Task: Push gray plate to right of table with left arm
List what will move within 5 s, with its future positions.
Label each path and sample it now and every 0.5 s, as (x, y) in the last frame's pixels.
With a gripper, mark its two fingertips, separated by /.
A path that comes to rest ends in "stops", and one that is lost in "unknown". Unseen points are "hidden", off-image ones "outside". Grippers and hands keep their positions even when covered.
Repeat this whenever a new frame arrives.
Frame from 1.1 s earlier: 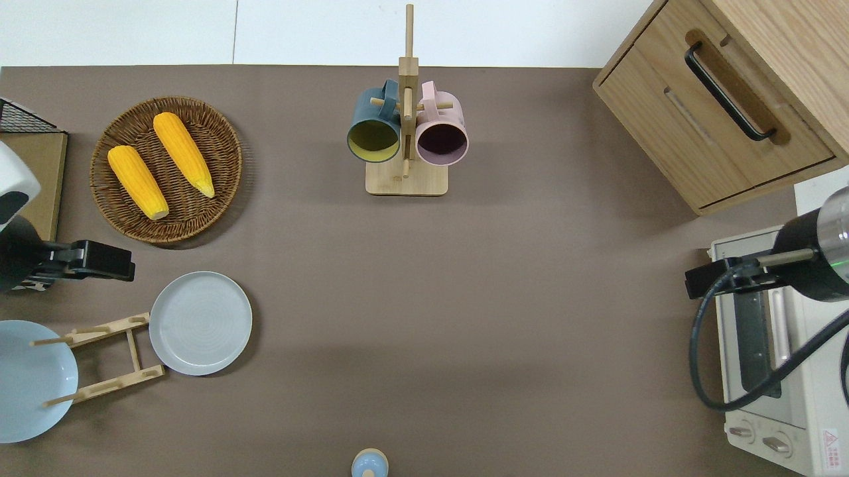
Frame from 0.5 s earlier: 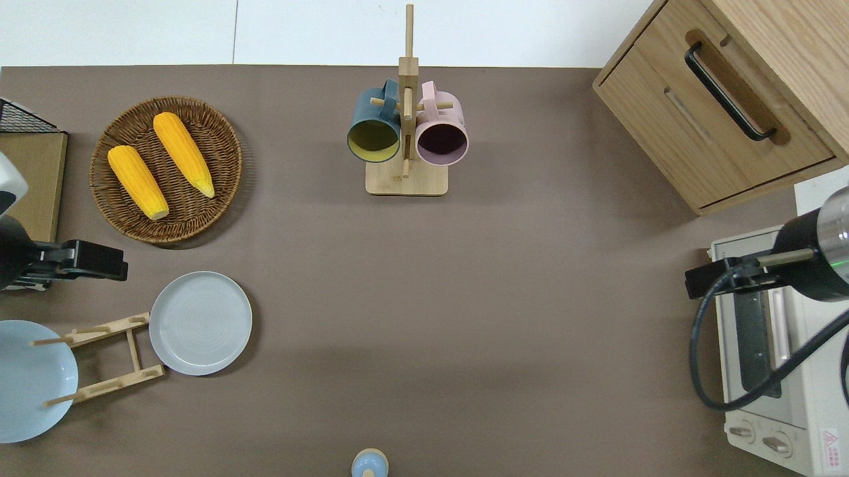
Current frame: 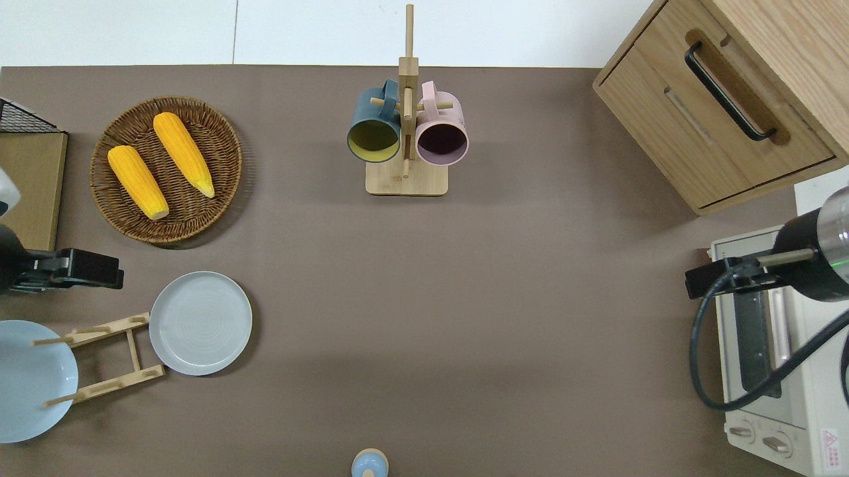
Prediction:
gray plate: (200, 323) (200, 323) (200, 323) (200, 323) (200, 323) (202, 325) (205, 328) (220, 326) (290, 316) (371, 311) (437, 305)
robot's left gripper: (119, 281)/(42, 285) (135, 325)/(65, 331) (150, 346)/(89, 355) (162, 353)/(108, 363) (179, 345)/(130, 354) (180, 344)/(150, 350) (164, 342)/(162, 342) (164, 339)/(164, 340) (246, 335)/(245, 335) (332, 337)/(332, 338) (413, 340)/(412, 341)

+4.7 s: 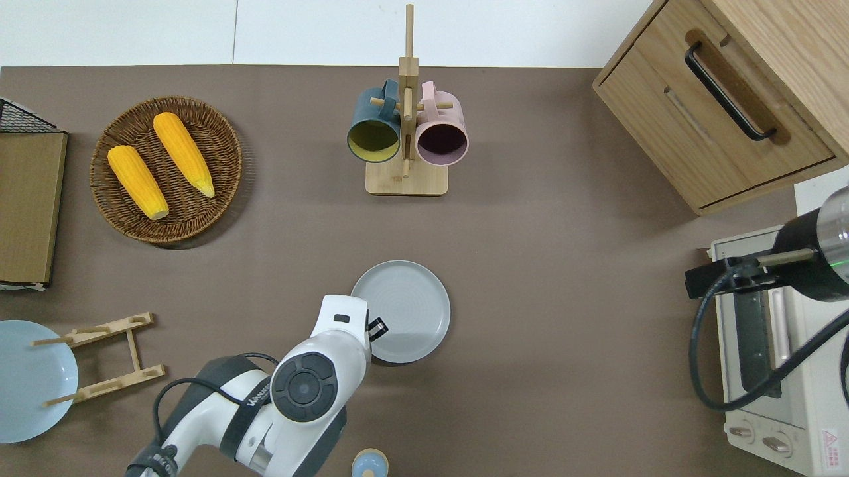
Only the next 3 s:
gray plate: (399, 311) (455, 301) (485, 298) stops
robot's left gripper: (360, 339)/(360, 339) (434, 335)/(433, 336) (454, 329)/(451, 333) (449, 309)/(409, 337) (373, 287)/(317, 306) (250, 273)/(182, 280) (184, 268)/(108, 272)

